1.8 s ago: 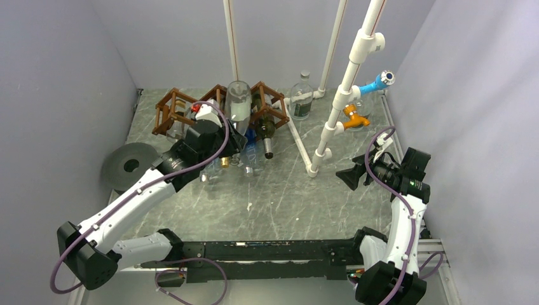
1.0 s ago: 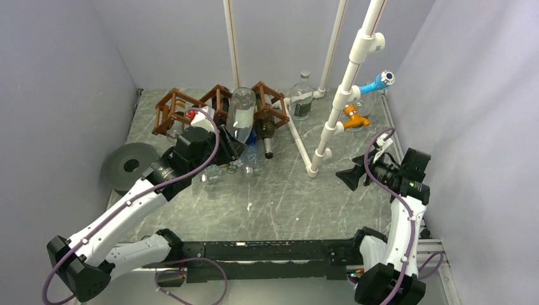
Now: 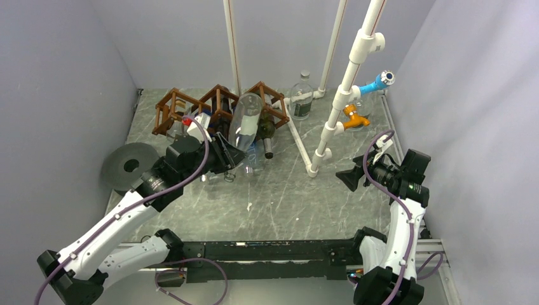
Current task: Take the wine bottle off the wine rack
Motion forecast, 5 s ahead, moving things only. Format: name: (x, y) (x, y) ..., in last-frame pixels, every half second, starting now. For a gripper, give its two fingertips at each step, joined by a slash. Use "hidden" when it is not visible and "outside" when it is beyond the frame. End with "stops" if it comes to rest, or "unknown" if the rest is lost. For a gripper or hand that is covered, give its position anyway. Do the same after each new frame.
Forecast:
round clear glass bottle: (244, 126) (251, 134) (260, 143) (269, 151) (275, 166) (278, 180) (285, 192) (296, 201) (302, 203) stops
robot's left gripper: (238, 156)/(247, 153) (243, 162)/(251, 160) (250, 170)/(258, 169) (256, 179)/(263, 178) (258, 194)/(266, 193) (263, 203)/(271, 202) (268, 212)/(277, 211) (278, 215)/(288, 212) (287, 215)/(298, 212) (288, 214)/(299, 211) (290, 212)/(306, 206)
robot's right gripper: (337, 173)/(353, 159) (337, 173)/(354, 159) (336, 176)/(352, 161) (335, 183)/(350, 164) (331, 195)/(342, 173) (325, 202)/(331, 176) (320, 208)/(321, 179) (309, 214)/(303, 186) (303, 215)/(298, 188) stops

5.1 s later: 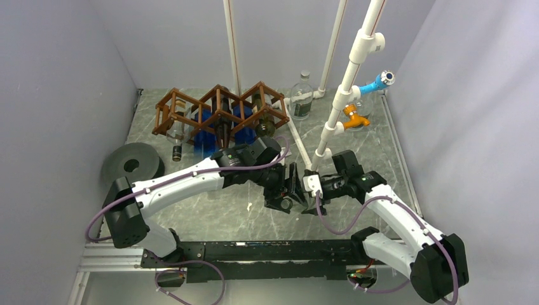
round clear glass bottle: (303, 201) (304, 199) (307, 196) (312, 193) (315, 189) (317, 187) (318, 187) (318, 187) (318, 187) (321, 186) (337, 182)
robot's left gripper: (290, 211)/(307, 205) (290, 208)/(307, 201) (296, 203)/(310, 196) (299, 197)/(312, 194) (280, 186)/(293, 190) (253, 183)/(270, 189) (239, 181)/(257, 188) (229, 178)/(248, 185) (225, 179)/(244, 185) stops
robot's right gripper: (301, 212)/(296, 187) (301, 211)/(295, 186) (304, 209)/(299, 184) (310, 206)/(307, 182) (315, 206)/(314, 181) (320, 203)/(321, 179) (322, 195)/(325, 169) (322, 186)/(325, 159) (320, 183)/(322, 161) (319, 175)/(319, 166) (327, 177)/(328, 168)

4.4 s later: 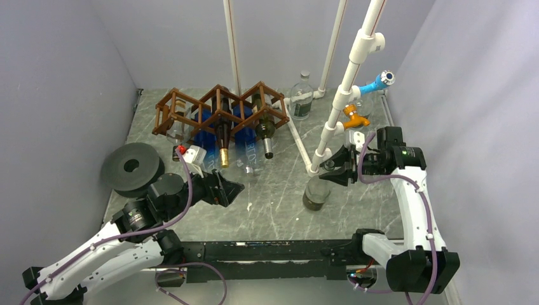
round clear glass bottle: (318, 187) (334, 183) (350, 179) (365, 174) (375, 163) (383, 148) (384, 135) (384, 123) (383, 115) stops
robot's left gripper: (224, 178)/(243, 185) (222, 179)/(241, 185) (220, 180)/(239, 187) (217, 182)/(235, 189) (214, 182)/(232, 190) (213, 181)/(231, 189) (212, 179)/(232, 187) (214, 179)/(234, 186) (216, 177)/(237, 184) (217, 174)/(238, 181) (217, 173)/(239, 180)
robot's right gripper: (319, 176)/(320, 166) (323, 178)/(324, 169) (344, 169)/(348, 160) (365, 154)/(371, 148) (383, 137)/(390, 132) (390, 121)/(398, 119) (396, 104)/(403, 103) (394, 91)/(401, 90) (395, 84)/(403, 83) (391, 82)/(398, 81) (390, 82)/(398, 81)

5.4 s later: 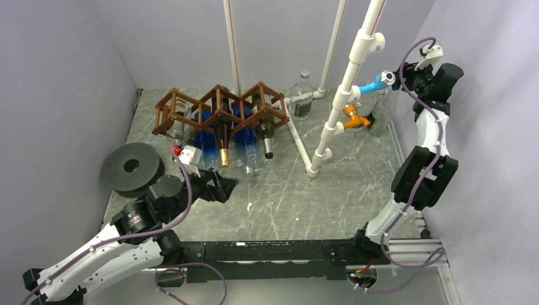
robot's left gripper: (216, 173)/(237, 179) (214, 172)/(234, 179) (214, 173)/(235, 181) (215, 172)/(235, 181) (214, 172)/(235, 181) (213, 173)/(234, 182) (214, 172)/(235, 181) (212, 167)/(235, 175) (200, 154)/(226, 159) (178, 145)/(206, 145) (166, 147)/(193, 143)
robot's right gripper: (390, 73)/(407, 70) (394, 70)/(416, 66) (396, 80)/(422, 74) (383, 107)/(408, 101) (374, 127)/(397, 122) (362, 145)/(383, 138) (340, 167)/(355, 153) (330, 181)/(341, 163) (329, 182)/(339, 164) stops

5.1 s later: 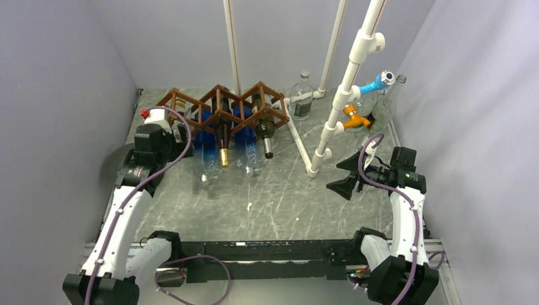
square clear bottle with black and gold label: (179, 126) (179, 126) (179, 126) (179, 126) (179, 126) (179, 125) (178, 125) (177, 129) (175, 136) (175, 141) (177, 147)
robot's left gripper: (165, 148)/(190, 143) (164, 152)/(186, 144) (170, 152)/(189, 144) (172, 153)/(191, 144) (174, 152)/(192, 144) (180, 149)/(190, 144) (183, 149)/(188, 146) (181, 156)/(187, 153) (178, 164)/(185, 161) (179, 170)/(185, 167) (182, 176)/(188, 173)

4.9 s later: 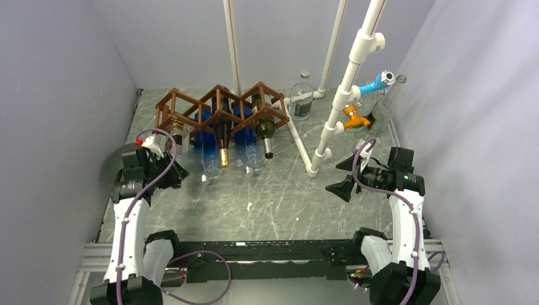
square clear bottle with black and gold label: (177, 147) (178, 151) (181, 156) (181, 158) (183, 154) (188, 151) (199, 150) (209, 149) (223, 149) (243, 160) (255, 174)
robot's left gripper: (181, 176)/(187, 173) (183, 181)/(189, 179) (185, 188)/(191, 185) (186, 193)/(192, 190) (187, 189)/(193, 186) (190, 189)/(196, 187) (198, 189)/(203, 188) (204, 187)/(209, 186) (213, 186)/(218, 186) (224, 192)/(228, 194) (231, 198)/(236, 201)

